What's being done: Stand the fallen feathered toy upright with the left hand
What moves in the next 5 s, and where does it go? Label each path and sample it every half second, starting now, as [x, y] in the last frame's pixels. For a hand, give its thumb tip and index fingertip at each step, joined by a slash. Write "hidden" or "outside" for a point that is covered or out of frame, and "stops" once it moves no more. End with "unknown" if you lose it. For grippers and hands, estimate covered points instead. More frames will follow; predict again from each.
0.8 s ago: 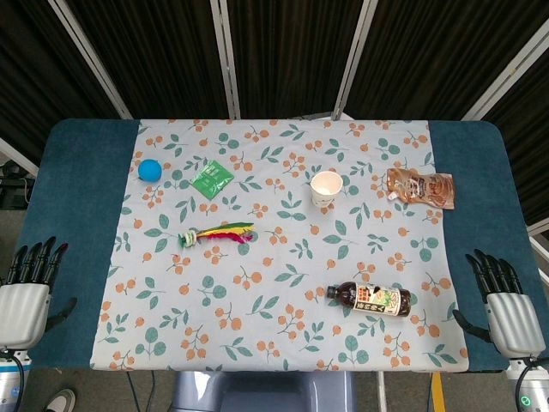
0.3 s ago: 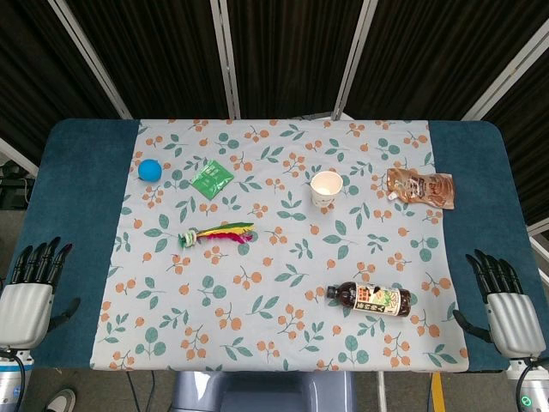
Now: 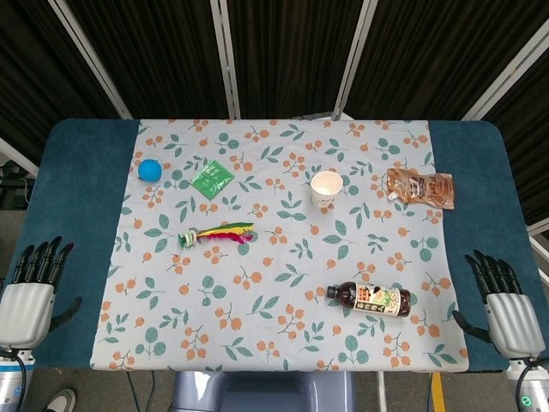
colorful feathered shuttlecock: [215, 234] [215, 234] [215, 234] [215, 234] [215, 234] [215, 234] [215, 234] [218, 227] [222, 220] [230, 226] [212, 230]
left robot hand: [80, 299]/[73, 244] [102, 288]/[101, 241] [166, 242]/[171, 222] [201, 239]/[204, 219] [230, 236]/[233, 217] [240, 234]/[243, 218] [244, 234]/[246, 218] [245, 231]/[248, 220] [249, 229]/[251, 222] [247, 226]/[248, 220] [218, 228]/[220, 222]

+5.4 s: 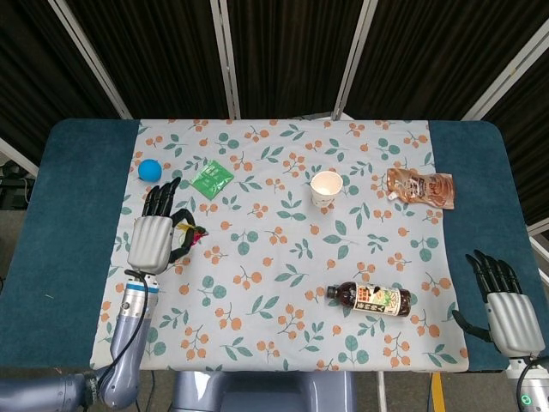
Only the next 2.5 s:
colorful feathered shuttlecock: [192, 233] [189, 257] [192, 269] [191, 275] [185, 276] [180, 273]
left robot hand: [190, 230]/[192, 225] [182, 250]/[184, 244] [182, 261]/[184, 254] [183, 270]/[186, 249] [168, 275]/[171, 232] [143, 275]/[145, 230]

